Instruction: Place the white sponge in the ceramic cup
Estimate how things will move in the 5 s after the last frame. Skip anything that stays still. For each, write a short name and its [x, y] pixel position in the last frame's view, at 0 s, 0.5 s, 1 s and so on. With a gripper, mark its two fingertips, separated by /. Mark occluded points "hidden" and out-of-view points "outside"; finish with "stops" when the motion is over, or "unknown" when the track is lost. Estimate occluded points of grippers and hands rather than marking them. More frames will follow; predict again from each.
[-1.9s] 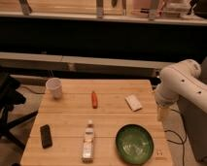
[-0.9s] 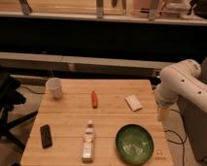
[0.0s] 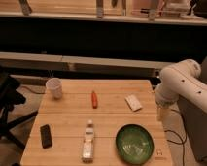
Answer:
robot's right gripper: [159, 121]/[153, 98] [155, 120]/[148, 97] [152, 119]/[145, 97] [151, 118]/[143, 97] [149, 118]/[140, 98] [148, 117]/[138, 98] [147, 117]/[137, 98] [147, 116]/[136, 97] [148, 115]/[135, 97] stops

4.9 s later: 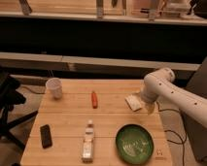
robot's right gripper: [148, 115]/[134, 98] [147, 114]/[133, 98] [147, 114]/[133, 98] [146, 113]/[131, 98] [144, 113]/[130, 99] [143, 112]/[129, 99] [143, 112]/[128, 99] [143, 112]/[128, 100] [144, 113]/[129, 101] [140, 111]/[132, 105] [137, 108]/[136, 107]

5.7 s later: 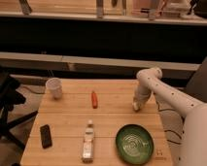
white sponge: [136, 104] [135, 101] [128, 94] [125, 92] [120, 87] [113, 85] [105, 84] [99, 84] [93, 83] [88, 83] [83, 83]
robot's right gripper: [137, 107]/[135, 105] [136, 104]/[134, 103] [129, 99]/[127, 98] [126, 96]/[124, 95] [122, 91]/[120, 90] [114, 90]/[112, 89] [106, 89]/[104, 88] [101, 89]/[99, 88] [94, 88]/[92, 88] [89, 87]/[87, 86] [87, 86]/[85, 85]

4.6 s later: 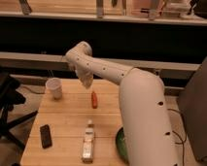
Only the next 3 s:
white sponge: [86, 83] [82, 82] [80, 82] [78, 81] [76, 81] [74, 81] [72, 81]
robot's right gripper: [88, 87]/[86, 86] [86, 86]/[84, 85] [81, 85]/[79, 85] [80, 84]/[78, 84] [79, 84]/[77, 83] [74, 83]/[72, 83] [76, 83]/[73, 82]

